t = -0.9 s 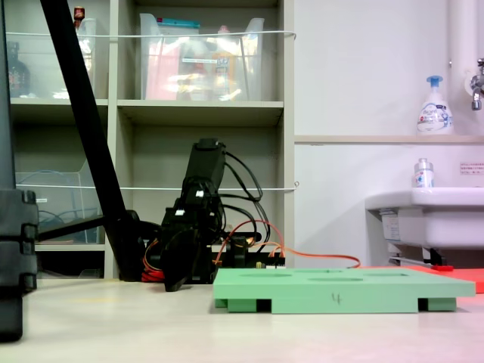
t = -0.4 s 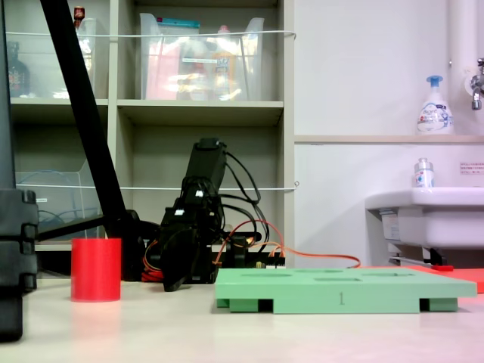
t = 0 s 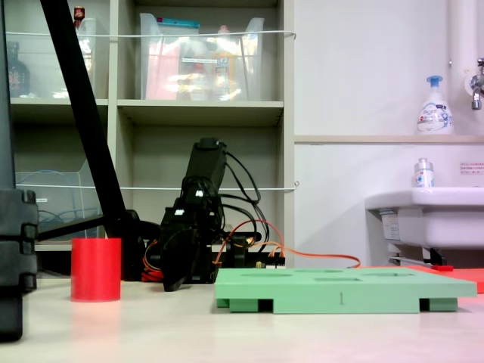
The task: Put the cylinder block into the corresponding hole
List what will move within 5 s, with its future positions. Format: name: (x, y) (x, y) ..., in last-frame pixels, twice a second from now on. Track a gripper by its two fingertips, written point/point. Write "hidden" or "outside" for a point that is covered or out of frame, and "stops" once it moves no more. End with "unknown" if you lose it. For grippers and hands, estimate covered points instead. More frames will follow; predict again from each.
red cylinder block: (96, 270) (96, 270) (96, 270) (96, 270) (96, 270) (95, 270) (97, 271) (104, 268) (162, 230) (235, 204) (262, 227)
gripper: (191, 323)/(179, 301) (175, 320)/(174, 291) (143, 290)/(164, 255) (123, 309)/(153, 252) (106, 333)/(142, 273) (93, 335)/(134, 270) (89, 337)/(123, 284) (94, 332)/(123, 288) (122, 273)/(156, 227) (236, 253)/(273, 209) (242, 290)/(281, 248)

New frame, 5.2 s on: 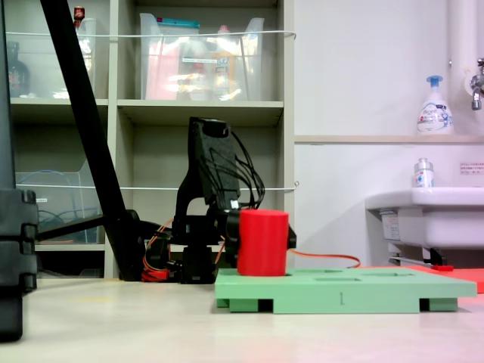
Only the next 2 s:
red cylinder block: (263, 244) (265, 256) (266, 269) stops
gripper: (243, 296)/(282, 255) (248, 312)/(289, 272) (223, 301)/(270, 252) (200, 247)/(216, 203) (200, 322)/(199, 298)

